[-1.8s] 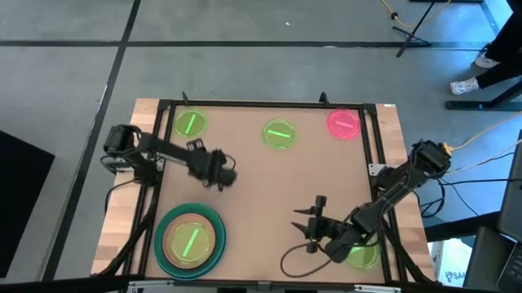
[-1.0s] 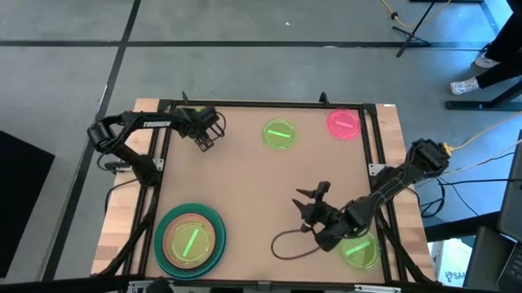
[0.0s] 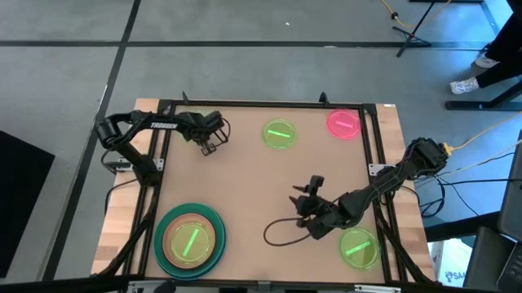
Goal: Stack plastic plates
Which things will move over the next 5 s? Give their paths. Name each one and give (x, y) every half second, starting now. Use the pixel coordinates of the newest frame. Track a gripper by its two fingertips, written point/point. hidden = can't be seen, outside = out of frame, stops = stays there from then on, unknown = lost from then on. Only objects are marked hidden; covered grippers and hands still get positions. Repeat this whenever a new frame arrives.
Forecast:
translucent green plate: (193, 125) (208, 138) (213, 165) (186, 223) (183, 234) (186, 234) stops
translucent green plate: (279, 134) (279, 134) (279, 134) (279, 134) (279, 134) (279, 134) (279, 134) (279, 134) (279, 134) (280, 146) (281, 161)
robot's left gripper: (203, 137)/(203, 137) (209, 144)/(209, 144) (221, 178)/(221, 178) (190, 235)/(190, 235) (186, 245)/(186, 246) (194, 236)/(195, 242) (224, 226)/(224, 232) (249, 217)/(249, 223) (251, 206)/(251, 212) (254, 197)/(255, 203) (254, 188)/(256, 197)
robot's right gripper: (290, 196)/(293, 187) (290, 201)/(292, 191) (290, 201)/(292, 191) (290, 201)/(292, 192) (290, 201)/(292, 192) (290, 203)/(292, 194) (291, 203)/(293, 193) (291, 177)/(294, 168) (284, 155)/(285, 147) (283, 150)/(283, 147) (278, 156)/(278, 156)

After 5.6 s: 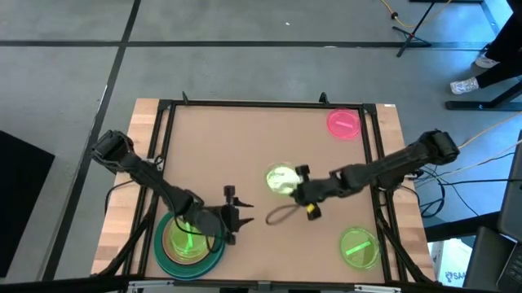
translucent green plate: (282, 178) (278, 193) (274, 208) (271, 217) (268, 225) (269, 231) (269, 231) (268, 232) (260, 234) (235, 234) (210, 234)
robot's left gripper: (254, 207)/(254, 218) (253, 206)/(253, 217) (253, 199)/(254, 210) (257, 216)/(255, 227) (253, 227)/(253, 227) (250, 223)/(250, 225) (253, 211)/(256, 217) (256, 214)/(258, 219) (258, 212)/(258, 212) (246, 209)/(246, 209) (209, 209)/(209, 209)
robot's right gripper: (290, 195)/(290, 195) (285, 224)/(285, 224) (286, 230)/(286, 230) (283, 229)/(283, 229) (280, 227)/(278, 223) (289, 230)/(285, 221) (298, 226)/(295, 217) (298, 226)/(296, 218) (297, 223)/(295, 215) stops

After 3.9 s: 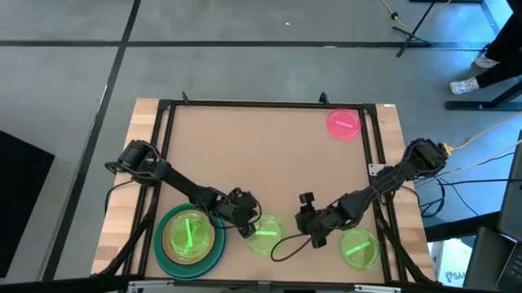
translucent green plate: (265, 234) (240, 234) (215, 234) (194, 234) (192, 235) (190, 236) stops
translucent green plate: (359, 248) (359, 248) (359, 248) (359, 248) (359, 248) (359, 248) (356, 246) (341, 232) (326, 218) (314, 207) (315, 205)
robot's left gripper: (258, 214)/(258, 214) (250, 210)/(250, 210) (218, 209)/(218, 209) (191, 214)/(191, 214) (187, 213)/(189, 218) (234, 223)/(233, 231) (251, 229)/(251, 236) (256, 225)/(256, 233) (255, 226)/(255, 234) (256, 226)/(256, 233) (263, 214)/(263, 223)
robot's right gripper: (298, 226)/(295, 217) (301, 221)/(299, 213) (299, 221)/(298, 212) (299, 221)/(298, 212) (301, 222)/(299, 213) (331, 236)/(329, 227) (358, 248)/(358, 239) (315, 214)/(316, 205) (322, 233)/(320, 224) (325, 225)/(323, 218) (318, 223)/(318, 223)

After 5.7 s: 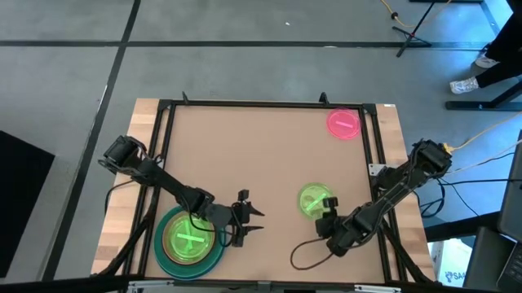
translucent green plate: (316, 201) (313, 203) (310, 204) (299, 212) (287, 221) (281, 221) (259, 222) (205, 231) (186, 233) stops
robot's left gripper: (265, 216)/(263, 227) (265, 216)/(265, 227) (270, 208)/(270, 220) (275, 215)/(272, 229) (275, 219)/(272, 230) (272, 227)/(272, 227) (250, 226)/(250, 227) (195, 239)/(195, 240) (182, 236)/(182, 237) (177, 234)/(177, 235) (179, 236)/(180, 241)
robot's right gripper: (319, 225)/(319, 221) (322, 219)/(321, 214) (318, 219)/(318, 219) (305, 234)/(305, 234) (298, 236)/(298, 236) (297, 232)/(296, 230) (313, 238)/(311, 233) (312, 233)/(310, 227) (310, 230)/(308, 224) stops

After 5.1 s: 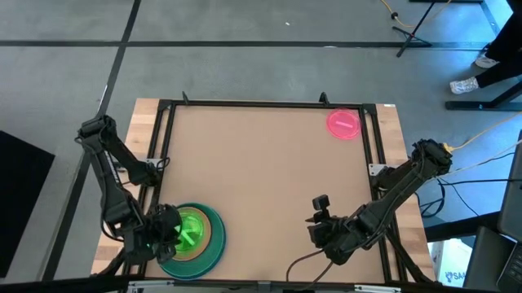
translucent pink plate: (343, 124) (343, 124) (343, 124) (343, 124) (343, 124) (335, 127) (302, 156) (283, 182) (281, 194) (277, 201) (267, 200)
robot's left gripper: (180, 236)/(181, 242) (218, 220)/(220, 230) (253, 228)/(253, 237) (253, 232)/(253, 242) (253, 232)/(253, 242) (253, 229)/(253, 238) (257, 220)/(258, 228) (257, 219)/(258, 228) (263, 218)/(262, 227) (269, 215)/(267, 223) (271, 214)/(270, 218)
robot's right gripper: (308, 226)/(307, 220) (319, 206)/(319, 201) (326, 169)/(328, 164) (332, 141)/(334, 139) (331, 134)/(336, 129) (332, 132)/(332, 132) (304, 166)/(304, 166) (292, 213)/(292, 212) (291, 225)/(289, 217) (292, 232)/(289, 223) (292, 232)/(288, 223)

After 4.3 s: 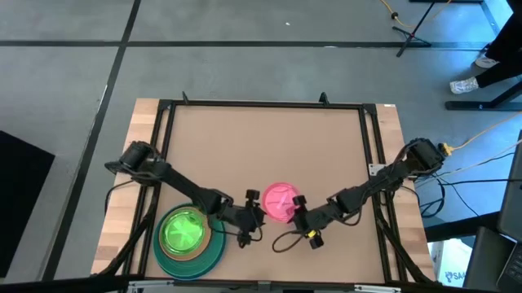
translucent pink plate: (281, 202) (271, 200) (262, 199) (252, 198) (192, 224) (182, 229) stops
robot's left gripper: (267, 215)/(265, 223) (272, 211)/(270, 219) (269, 214)/(268, 214) (250, 215)/(250, 215) (201, 239)/(201, 239) (188, 240)/(188, 241) (208, 224)/(209, 230) (244, 189)/(244, 191) (240, 170)/(240, 170) (218, 167)/(218, 168) (210, 166)/(210, 166)
robot's right gripper: (292, 232)/(288, 223) (292, 232)/(289, 223) (291, 232)/(288, 223) (295, 225)/(292, 216) (295, 225)/(292, 216) (295, 225)/(292, 216) (295, 225)/(292, 216) (296, 210)/(294, 202) (306, 181)/(305, 173) (312, 163)/(312, 163) (324, 155)/(324, 155)

